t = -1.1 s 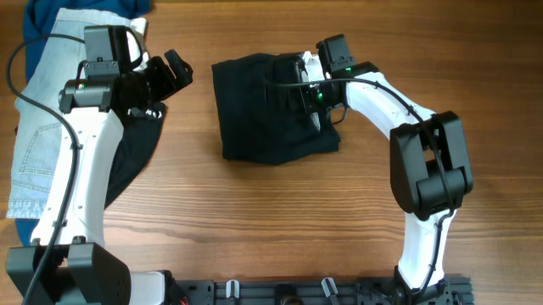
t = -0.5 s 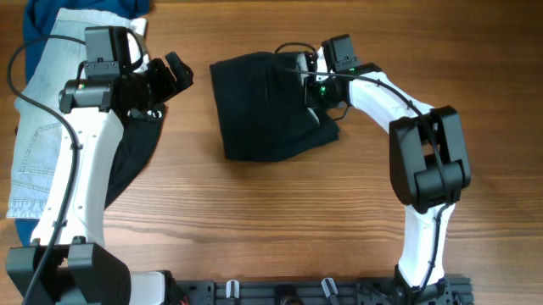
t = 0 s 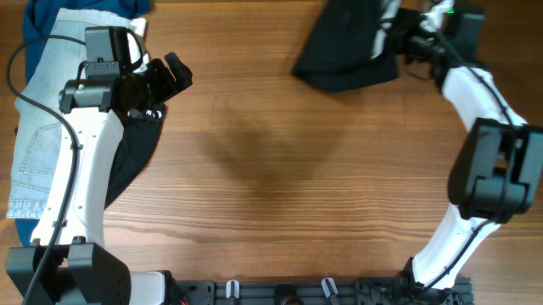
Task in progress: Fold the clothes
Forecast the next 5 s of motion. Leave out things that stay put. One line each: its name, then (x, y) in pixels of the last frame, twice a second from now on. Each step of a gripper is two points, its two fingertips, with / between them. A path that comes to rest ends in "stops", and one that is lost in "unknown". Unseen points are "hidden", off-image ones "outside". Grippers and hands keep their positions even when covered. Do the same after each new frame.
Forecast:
folded black garment: (350, 42) (443, 45) (443, 51) stops
robot's left gripper: (153, 93)/(189, 72) (152, 93)/(188, 72) (152, 93)/(188, 72) (152, 95)/(188, 74) (152, 95)/(188, 74) (152, 95)/(188, 74) (152, 95)/(188, 74) (148, 97)/(185, 76) (134, 108)/(178, 99) (130, 159)/(173, 153) (126, 161)/(170, 157)
robot's right gripper: (384, 22)/(384, 23) (477, 47)/(477, 48) (482, 15)/(476, 56) (409, 55)/(454, 48) (416, 79)/(468, 68) (375, 152)/(420, 139) (382, 159)/(427, 152) stops

